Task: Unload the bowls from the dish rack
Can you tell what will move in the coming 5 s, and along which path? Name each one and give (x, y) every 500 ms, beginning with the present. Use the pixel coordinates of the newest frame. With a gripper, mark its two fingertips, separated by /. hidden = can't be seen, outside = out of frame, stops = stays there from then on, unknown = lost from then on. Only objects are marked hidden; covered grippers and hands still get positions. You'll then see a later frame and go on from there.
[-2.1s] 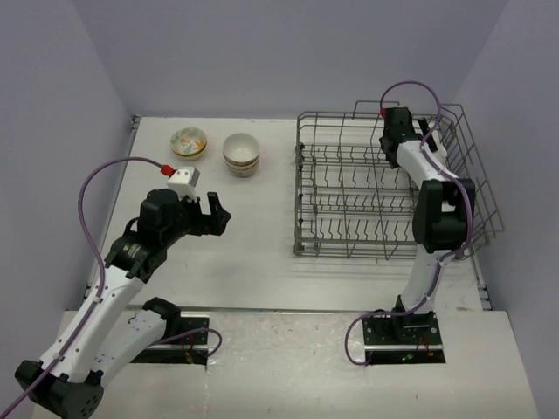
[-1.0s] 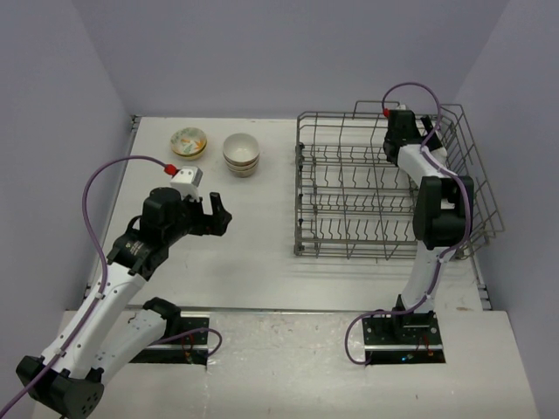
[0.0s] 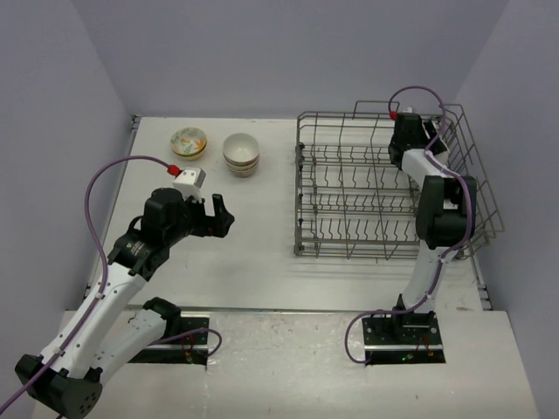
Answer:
white bowl: (432, 154) (434, 153) (435, 152) (436, 152) (438, 151) (439, 141) (433, 127) (396, 109) (264, 140) (199, 202) (206, 200)
robot's left gripper: (203, 212)/(233, 217) (205, 213)/(234, 218) (206, 213)/(235, 218) (207, 212)/(236, 218) (208, 212)/(237, 219) (208, 212)/(237, 219) (205, 211)/(234, 217) (178, 204)/(210, 203) (127, 216)/(158, 198) (110, 224)/(139, 200) (120, 217)/(150, 197)
robot's right gripper: (429, 157)/(446, 148) (431, 157)/(442, 151) (436, 150)/(447, 144) (444, 146)/(447, 145) (450, 144)/(451, 144) (451, 130)/(452, 130) (446, 116)/(447, 116) (415, 104)/(417, 103) (270, 130)/(271, 130) (217, 200)/(218, 199) (225, 197)/(226, 197)

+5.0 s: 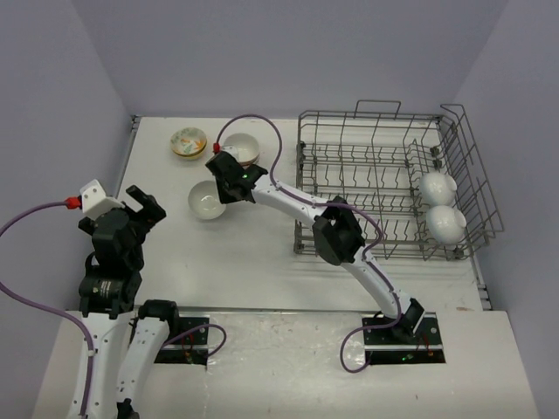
robot's left gripper: (120, 217)/(151, 196) (123, 215)/(154, 196) (127, 212)/(159, 195) (149, 206)/(182, 196) (169, 207)/(202, 203) (174, 209)/(208, 206) (174, 210)/(208, 208) stops
robot's right gripper: (226, 198)/(227, 198) (223, 202)/(230, 201) (217, 197)/(241, 192) (320, 146)/(357, 141) (410, 170)/(442, 164) (415, 186)/(444, 176) (422, 188)/(448, 177) (430, 187)/(456, 176) (438, 187)/(457, 179) (444, 185)/(453, 181) (454, 184)/(457, 183)

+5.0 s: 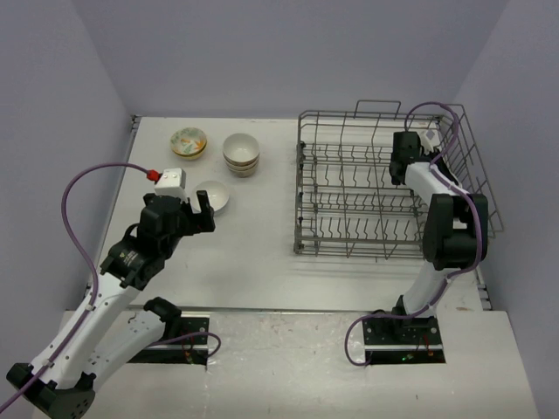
white bowl: (442, 187) (442, 186) (443, 174) (431, 149) (349, 133) (227, 162) (208, 192) (208, 188) (211, 193) stops
robot's left gripper: (178, 211)/(212, 209) (179, 211)/(213, 210) (179, 211)/(213, 210) (178, 210)/(212, 209) (158, 209)/(193, 202) (128, 217)/(161, 200) (126, 217)/(158, 199) (129, 216)/(162, 199) stops
robot's right gripper: (454, 184)/(457, 183) (457, 182)/(458, 181) (459, 168)/(460, 167) (454, 143)/(456, 142) (374, 125)/(376, 125) (223, 167)/(224, 167) (225, 192)/(226, 192) (227, 188)/(228, 188) (223, 189)/(230, 188) stops

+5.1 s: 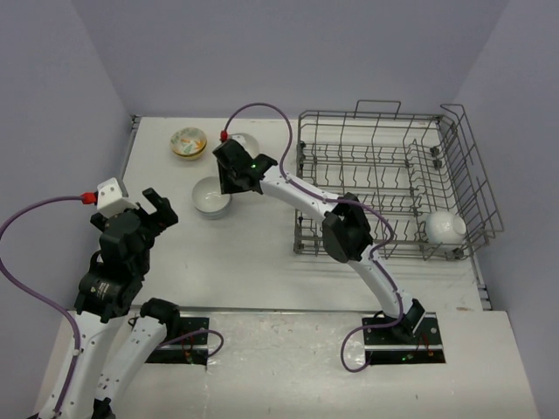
robot's left gripper: (132, 214)/(166, 199) (133, 214)/(166, 199) (153, 215)/(186, 204) (163, 218)/(197, 210) (167, 217)/(201, 211) (168, 218)/(203, 211) (169, 218)/(203, 211) (171, 218)/(205, 212) stops
robot's right gripper: (225, 190)/(234, 188) (233, 179)/(263, 173) (400, 185)/(438, 191) (415, 216)/(446, 212) (426, 212)/(456, 210) (425, 219)/(454, 216) (433, 221)/(462, 217) (445, 219)/(462, 217) (458, 220)/(464, 219) (466, 223)/(469, 223) (467, 224)/(470, 223)

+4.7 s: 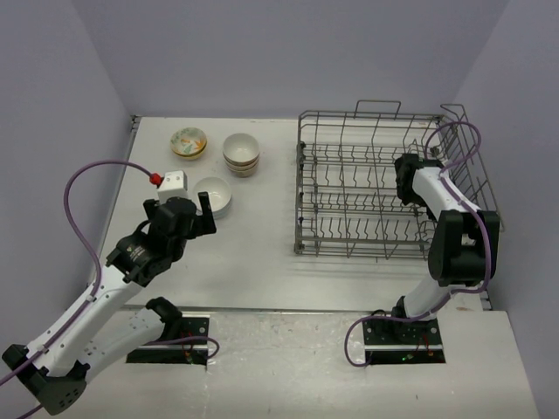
white bowl: hidden hidden (440, 204) (445, 182) (417, 132) (258, 142) (227, 169) (212, 184) (212, 188) (210, 191) (211, 193)
wire dish rack: (393, 182) (391, 177) (387, 168) stops
robot's left gripper: (174, 217)/(209, 213) (174, 217)/(209, 213) (175, 217)/(209, 213) (174, 217)/(209, 213) (157, 217)/(192, 207) (105, 231)/(133, 203) (105, 230)/(134, 203) (110, 227)/(139, 202) stops
robot's right gripper: (467, 224)/(470, 223) (467, 222)/(469, 221) (460, 206)/(462, 206) (466, 191)/(467, 191) (449, 139)/(449, 140) (271, 142)/(271, 142) (230, 179)/(230, 179) (229, 175)/(229, 175) (228, 182)/(231, 181) stops

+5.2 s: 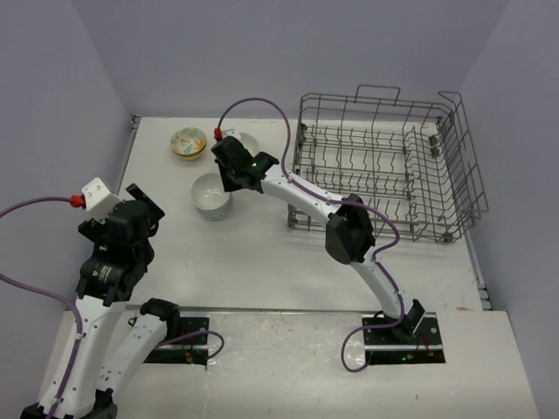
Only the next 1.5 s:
robot's left gripper: (114, 225)/(144, 201) (115, 224)/(146, 201) (122, 208)/(156, 190) (123, 200)/(159, 185)
robot's right gripper: (227, 186)/(231, 185) (225, 187)/(239, 183) (312, 151)/(346, 148) (422, 206)/(460, 214)

